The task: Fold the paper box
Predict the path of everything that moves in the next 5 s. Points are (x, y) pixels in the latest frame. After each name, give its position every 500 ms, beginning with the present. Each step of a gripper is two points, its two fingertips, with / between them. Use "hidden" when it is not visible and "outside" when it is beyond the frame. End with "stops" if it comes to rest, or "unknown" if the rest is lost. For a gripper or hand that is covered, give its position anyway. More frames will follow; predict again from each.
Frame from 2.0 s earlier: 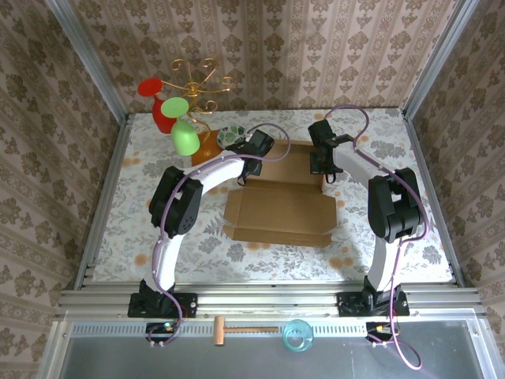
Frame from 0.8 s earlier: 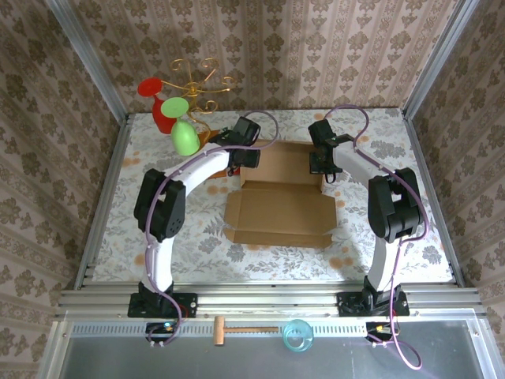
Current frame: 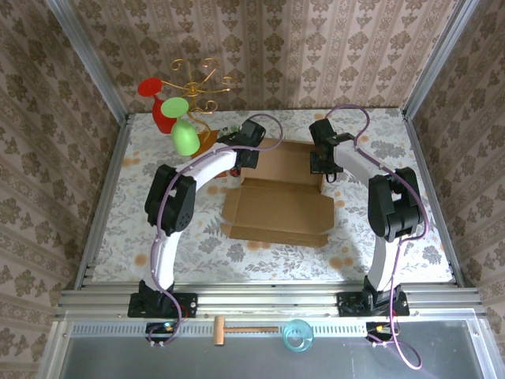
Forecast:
brown cardboard box: (280, 193) (281, 193) (282, 193) (282, 193) (282, 193) (290, 193) (307, 174) (309, 175) (310, 175) (306, 171) (295, 170)
robot's left gripper: (243, 158)/(244, 158) (245, 158)/(248, 158) (248, 155)/(259, 157) (240, 128)/(257, 125) (242, 133)/(257, 129) (258, 141)/(275, 138) (246, 158)/(265, 152) (248, 194)/(266, 184) (258, 192)/(267, 186) (258, 172)/(258, 172) (250, 151)/(250, 151)
robot's right gripper: (323, 169)/(324, 169) (325, 169)/(326, 169) (326, 171)/(327, 171) (327, 172)/(328, 172) (328, 172)/(329, 172) (338, 174)/(339, 175) (357, 185)/(358, 185) (353, 189)/(354, 189) (351, 191)/(352, 192) (339, 188)/(350, 199) (328, 181)/(344, 197)

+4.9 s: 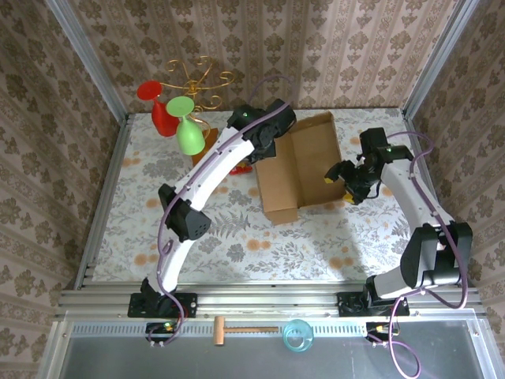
brown cardboard box: (298, 166) (289, 179) (286, 186) (277, 188) (272, 190) (271, 191) (271, 193) (272, 189) (272, 189) (272, 182) (271, 183)
robot's left gripper: (252, 153)/(253, 153) (247, 148)/(247, 149) (269, 136)/(269, 136) (267, 140)/(268, 140) (264, 142)/(264, 142) (262, 142)/(262, 143) (265, 144)/(265, 144) (271, 145)/(271, 145) (273, 144)/(273, 145) (263, 131)/(275, 148) (201, 177)/(215, 182)
robot's right gripper: (328, 182)/(343, 196) (329, 184)/(345, 200) (333, 152)/(346, 157) (336, 132)/(351, 135) (351, 126)/(360, 137) (329, 167)/(340, 175) (322, 165)/(339, 157) (306, 159)/(319, 149) (309, 154)/(313, 151) (314, 156)/(315, 156) (315, 159)/(315, 159)

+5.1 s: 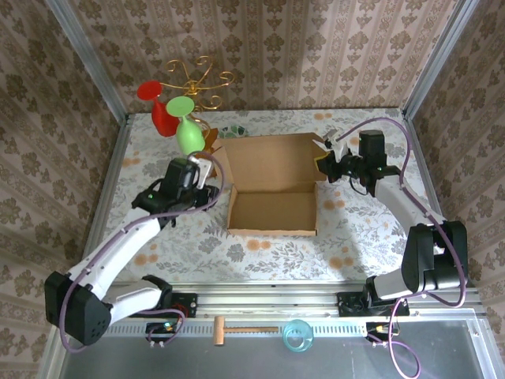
brown cardboard box: (270, 183) (270, 184) (270, 185) (269, 186) (270, 186) (276, 182) (281, 178) (284, 180) (289, 183) (295, 187) (301, 190)
robot's left gripper: (200, 187)/(214, 191) (201, 181)/(214, 183) (206, 169)/(219, 170) (209, 163)/(222, 164) (218, 160)/(226, 161) (229, 165)/(229, 165) (235, 160)/(235, 160) (241, 158)/(241, 158) (246, 165)/(246, 165) (252, 167)/(252, 167) (256, 171)/(256, 171)
robot's right gripper: (315, 160)/(315, 160) (314, 162)/(315, 161) (314, 163)/(314, 162) (313, 163)/(314, 163) (314, 164)/(314, 163) (316, 163)/(317, 163) (320, 155)/(321, 155) (324, 158)/(325, 158) (326, 157)/(328, 157) (331, 159)/(333, 160) (333, 163)/(338, 164)

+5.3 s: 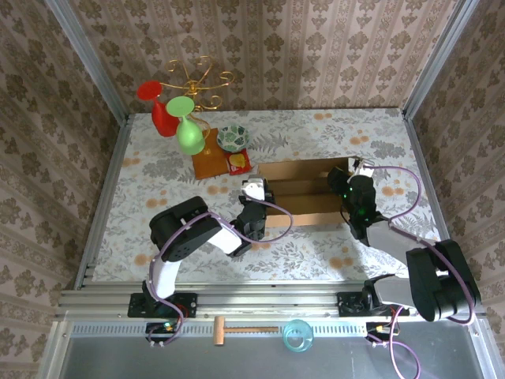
robot's left gripper: (260, 176)/(260, 176) (263, 176)/(263, 176) (263, 176)/(263, 176) (264, 176)/(264, 176) (261, 179)/(268, 180) (252, 187)/(268, 189) (221, 172)/(231, 168) (242, 189)/(253, 182) (252, 193)/(262, 185) (257, 197)/(265, 191) (259, 200)/(266, 194)
robot's right gripper: (335, 168)/(344, 171) (341, 174)/(354, 182) (335, 157)/(342, 172) (319, 154)/(321, 170) (319, 158)/(319, 160) (323, 172)/(323, 173) (320, 178)/(321, 179) (320, 192)/(320, 193) (319, 201)/(320, 206) (322, 188)/(331, 204) (349, 170)/(363, 184)

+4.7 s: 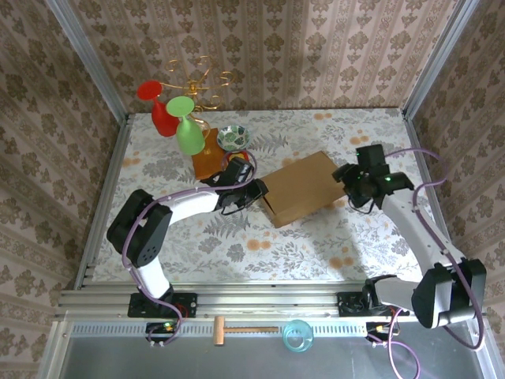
brown cardboard box: (304, 189) (306, 191) (306, 192) (303, 193) (297, 196) (296, 196) (295, 195) (293, 192) (289, 188) (287, 188) (283, 187)
robot's left gripper: (258, 197)/(265, 191) (258, 200)/(266, 195) (256, 200)/(266, 194) (255, 201)/(265, 194) (248, 203)/(257, 198) (251, 201)/(255, 199) (251, 199)/(252, 198) (250, 197)/(250, 197) (245, 194)/(246, 194) (238, 194)/(245, 191) (229, 187)/(238, 182)
robot's right gripper: (338, 178)/(349, 194) (347, 166)/(361, 178) (334, 168)/(347, 178) (329, 177)/(340, 184) (330, 176)/(343, 185) (333, 175)/(350, 186) (324, 176)/(340, 186) (317, 172)/(329, 183) (314, 168)/(322, 177) (315, 174)/(320, 182) (314, 175)/(318, 184)

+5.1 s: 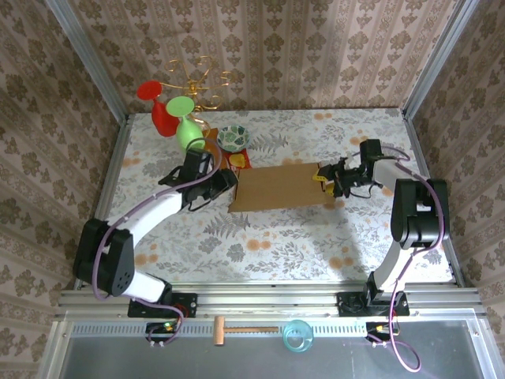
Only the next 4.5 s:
brown cardboard box: (282, 187) (280, 193) (278, 199) (278, 200) (279, 198) (278, 200) (277, 201) (279, 199) (263, 198) (250, 197)
robot's left gripper: (226, 187)/(235, 181) (215, 215)/(222, 197) (227, 216)/(227, 193) (236, 211)/(235, 190) (239, 210)/(236, 188) (235, 213)/(231, 190) (239, 215)/(238, 191) (248, 206)/(246, 192) (233, 209)/(231, 194) (219, 214)/(216, 200)
robot's right gripper: (314, 179)/(318, 188) (313, 193)/(317, 203) (313, 194)/(317, 205) (313, 194)/(317, 205) (313, 193)/(317, 203) (312, 194)/(316, 205) (311, 195)/(315, 205) (311, 190)/(316, 203) (315, 172)/(325, 192) (306, 182)/(317, 181)

